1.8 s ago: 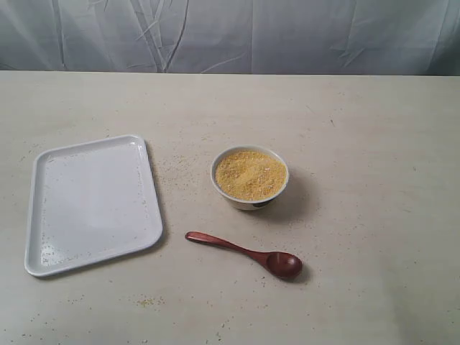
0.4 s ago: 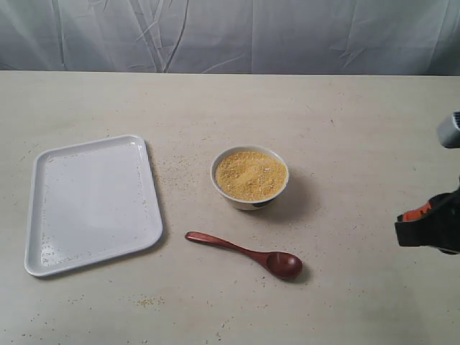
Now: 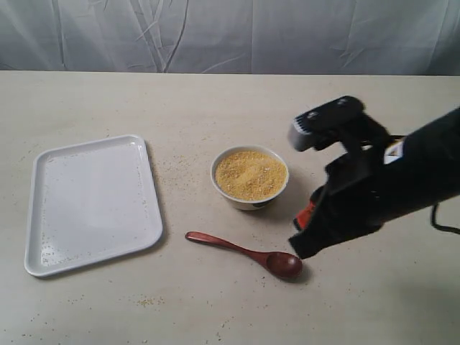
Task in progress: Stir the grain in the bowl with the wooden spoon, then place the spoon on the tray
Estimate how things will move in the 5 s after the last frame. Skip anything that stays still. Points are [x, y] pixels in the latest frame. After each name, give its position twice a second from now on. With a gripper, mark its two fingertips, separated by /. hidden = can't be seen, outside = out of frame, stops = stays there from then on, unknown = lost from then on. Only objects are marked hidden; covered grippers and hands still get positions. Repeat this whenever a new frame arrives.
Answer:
dark wooden spoon: [252, 255] [252, 255] [252, 255] [252, 255] [242, 239] [250, 213] [263, 184] [270, 167] [270, 168] stops
robot's right gripper: [299, 227]/[299, 227] [197, 235]/[197, 235] [195, 251]/[208, 229] [202, 258]/[214, 236] [201, 230]/[208, 221] [275, 105]/[286, 109] [286, 134]/[293, 141] [299, 139]/[305, 147] [297, 141]/[303, 149] [287, 128]/[304, 150] [307, 96]/[312, 99]

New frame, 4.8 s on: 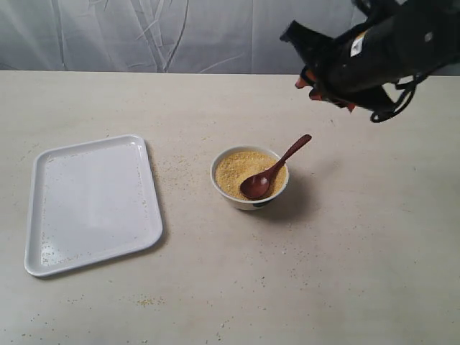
dark wooden spoon: [272, 171] [272, 171] [272, 171] [272, 171] [275, 173] [286, 177] [291, 153] [286, 126] [256, 117] [241, 141] [229, 138]
robot's right gripper: [296, 84]/[313, 96] [295, 100]/[298, 104] [307, 145]/[324, 163] [297, 140]/[315, 161] [289, 141]/[302, 158] [292, 141]/[294, 144] [300, 115]/[302, 119] [280, 54]/[284, 56] [224, 76]/[228, 75] [212, 101]/[216, 100] [198, 93]/[202, 92]

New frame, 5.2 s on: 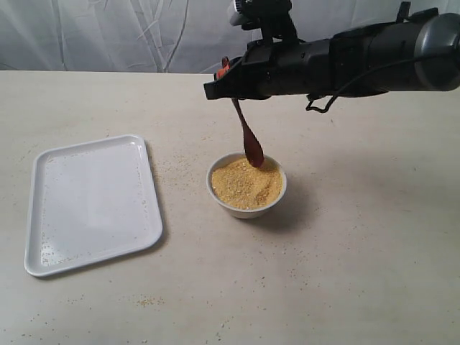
dark wooden spoon: [244, 124] [229, 127] [221, 140] [235, 142] [249, 122] [237, 131] [229, 139] [191, 121] [101, 153] [86, 210] [96, 212]
robot's right gripper: [215, 81]/[220, 79] [200, 102]/[204, 101] [189, 99]/[193, 98] [204, 91]/[208, 90] [227, 94]/[231, 93] [211, 65]/[216, 64] [202, 109]/[206, 107] [213, 59]/[219, 58] [58, 121]/[64, 123] [69, 155]/[77, 157] [77, 157]/[121, 159]

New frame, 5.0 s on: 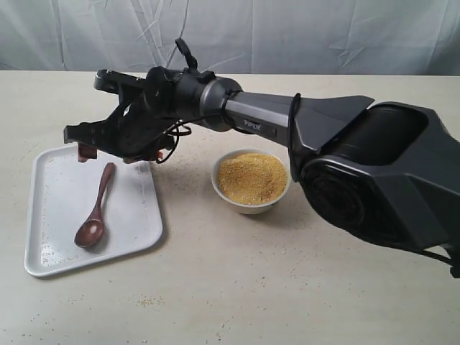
robot's right gripper: [77, 157]/[121, 159] [168, 116]/[187, 113] [290, 98]/[291, 98] outside outside outside outside outside outside outside outside

